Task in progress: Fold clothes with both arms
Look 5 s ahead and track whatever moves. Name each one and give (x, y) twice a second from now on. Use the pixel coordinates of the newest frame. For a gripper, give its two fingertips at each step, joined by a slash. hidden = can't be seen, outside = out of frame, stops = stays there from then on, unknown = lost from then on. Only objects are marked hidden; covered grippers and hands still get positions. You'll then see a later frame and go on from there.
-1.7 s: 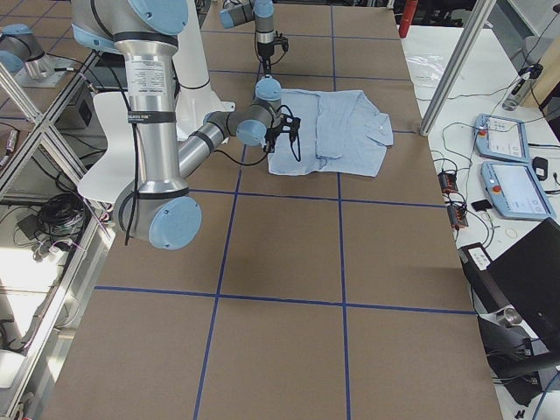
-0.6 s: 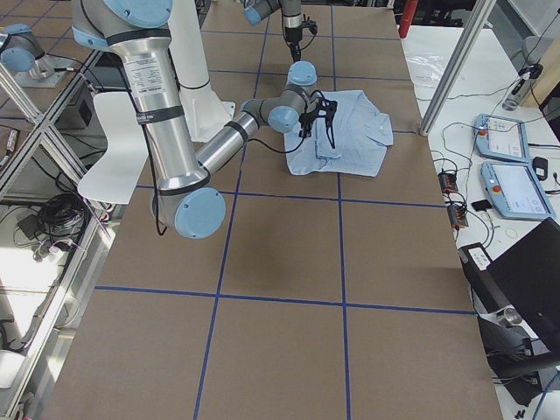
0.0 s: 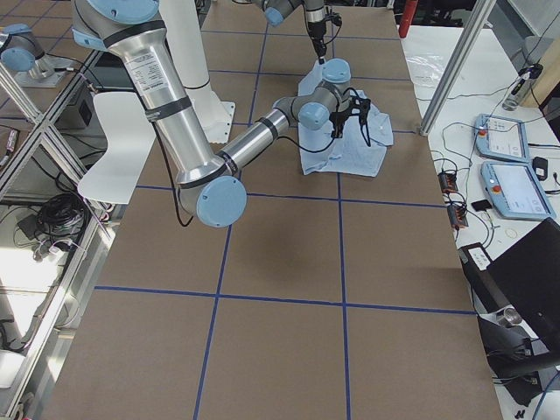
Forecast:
robot's left gripper: (321, 64)/(321, 64) (343, 64)/(343, 64) (356, 73)/(356, 73) (360, 78)/(360, 78) (359, 78)/(361, 80) (356, 72)/(363, 79) (355, 70)/(363, 76) (354, 69)/(362, 75) (354, 69)/(361, 75) stops
robot's right gripper: (339, 136)/(339, 136) (354, 138)/(354, 138) (364, 144)/(364, 144) (366, 150)/(366, 150) (364, 149)/(364, 150) (359, 147)/(357, 161) (333, 156)/(332, 175) (324, 162)/(323, 175) (320, 165)/(320, 172) (318, 166)/(318, 171) (307, 164)/(307, 164)

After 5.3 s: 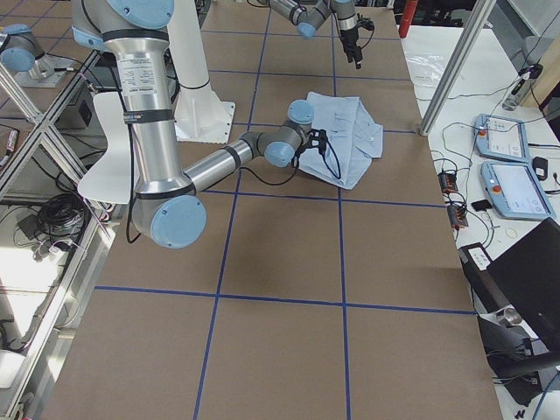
light blue shirt: (338, 140) (306, 151) (292, 155) (280, 158) (270, 160) (270, 160) (270, 160) (270, 160) (270, 160) (270, 160) (288, 152)
robot's left gripper: (350, 64)/(358, 70) (346, 64)/(353, 70) (336, 67)/(342, 72) (319, 81)/(325, 87) (290, 95)/(298, 101) (284, 103)/(291, 111) (286, 106)/(292, 113) (287, 108)/(292, 114) (288, 109)/(292, 114) (291, 111)/(291, 111) (314, 103)/(314, 103)
robot's right gripper: (293, 162)/(293, 162) (248, 160)/(248, 160) (206, 157)/(206, 158) (233, 132)/(235, 143) (264, 114)/(268, 135) (269, 112)/(273, 134) (269, 113)/(273, 135) (269, 115)/(273, 136) stops

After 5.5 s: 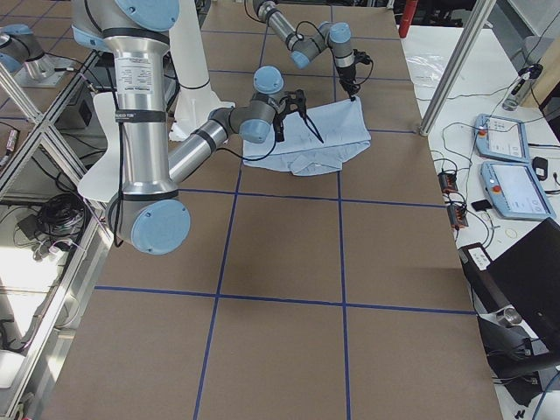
light blue shirt: (310, 141) (315, 138) (321, 135) stops
robot's left gripper: (350, 101)/(351, 101) (371, 100)/(371, 100) (374, 99)/(378, 100) (373, 88)/(382, 93) (355, 74)/(362, 79) (338, 61)/(343, 66) (333, 61)/(338, 66) stops
robot's right gripper: (277, 116)/(281, 138) (280, 118)/(283, 140) (283, 121)/(287, 142) (290, 124)/(293, 145) (291, 119)/(295, 137) (284, 120)/(291, 132) (276, 125)/(284, 134) (274, 129)/(282, 138) stops

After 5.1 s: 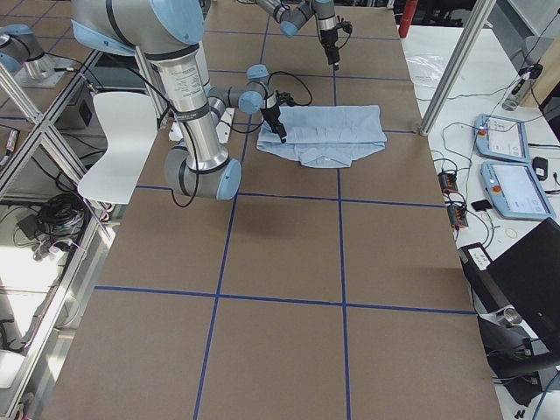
robot's right gripper: (275, 134)/(284, 142) (277, 136)/(286, 144) (277, 137)/(286, 145) (275, 128)/(284, 136) (268, 129)/(278, 137) (266, 132)/(275, 141) (269, 135)/(278, 144) (275, 151)/(283, 160) (271, 160)/(279, 171) (284, 137)/(293, 148) (292, 132)/(302, 143)

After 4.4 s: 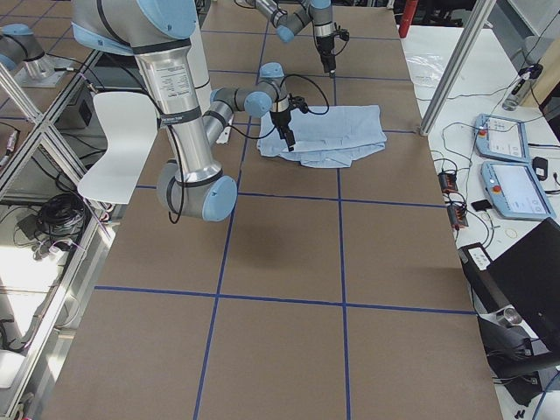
robot's left gripper: (327, 74)/(332, 79) (327, 73)/(332, 78) (328, 71)/(332, 75) (328, 69)/(332, 73) (328, 69)/(332, 73) (329, 69)/(333, 73) (330, 68)/(334, 72) (330, 67)/(334, 70) (314, 76)/(319, 80) (283, 91)/(290, 98) (265, 99)/(271, 108)
robot's right gripper: (283, 140)/(291, 151) (292, 131)/(301, 142) (292, 139)/(301, 150) (291, 142)/(300, 152) (295, 146)/(305, 156) (304, 156)/(315, 166) (316, 166)/(328, 178) (320, 151)/(332, 164) (311, 134)/(321, 149) (300, 133)/(307, 150) (296, 131)/(302, 149)

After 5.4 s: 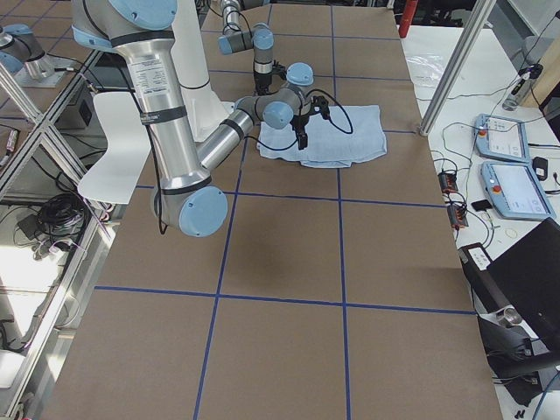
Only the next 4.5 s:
robot's right gripper: (295, 131)/(301, 149) (295, 131)/(301, 149) (295, 132)/(301, 150) (295, 132)/(301, 150) (295, 133)/(301, 150) (295, 133)/(300, 150) (289, 130)/(289, 147) (276, 124)/(267, 139) (267, 127)/(255, 139) (266, 132)/(254, 143)

